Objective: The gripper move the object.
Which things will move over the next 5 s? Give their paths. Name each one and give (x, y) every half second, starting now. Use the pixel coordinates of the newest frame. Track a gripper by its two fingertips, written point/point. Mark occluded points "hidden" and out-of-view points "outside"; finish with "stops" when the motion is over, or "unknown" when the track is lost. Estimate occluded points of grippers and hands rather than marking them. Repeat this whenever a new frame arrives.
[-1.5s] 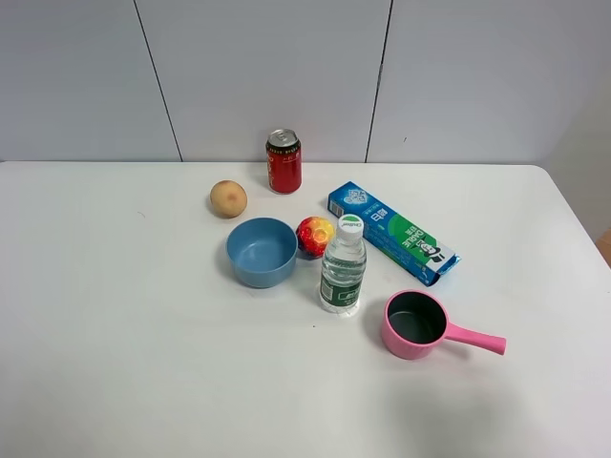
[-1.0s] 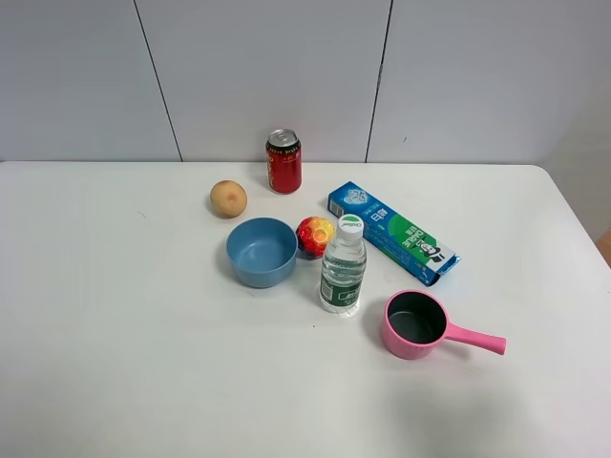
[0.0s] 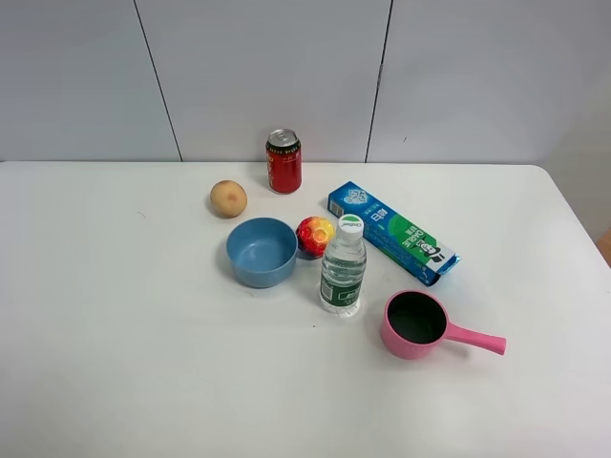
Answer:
blue and green toothpaste box: (393, 233) (393, 233) (393, 233) (393, 233) (393, 233) (393, 233) (394, 233) (401, 211) (403, 153) (346, 174) (244, 264)
black robot gripper: outside outside (472, 201)/(496, 186) (416, 227)/(439, 208) (390, 251)/(414, 227) (383, 255)/(408, 230) (383, 255)/(406, 231) (393, 230)/(411, 209) (399, 181)/(423, 150) (356, 210)/(380, 172) (270, 298)/(281, 262)

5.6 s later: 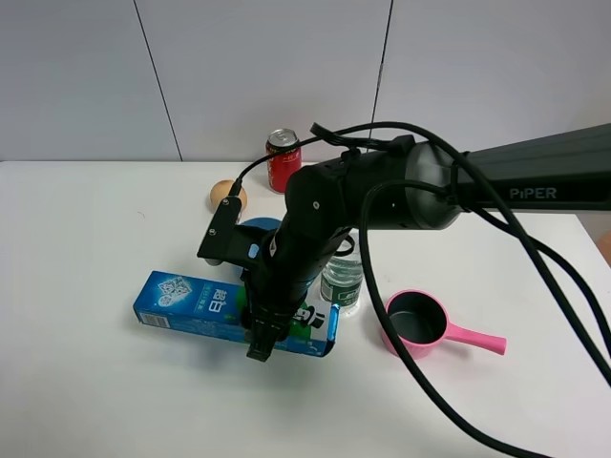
blue and green toothpaste box: (236, 314) (226, 327) (219, 341) (223, 344) stops
black robot gripper: (254, 342)/(262, 311) (248, 353)/(253, 322) (243, 364)/(246, 333) (244, 368)/(246, 337) (242, 378)/(244, 329) (245, 380)/(248, 334) (225, 311)/(235, 276) (260, 271)/(270, 237) (374, 237)/(387, 208) (488, 202)/(505, 179) (575, 176)/(594, 157)

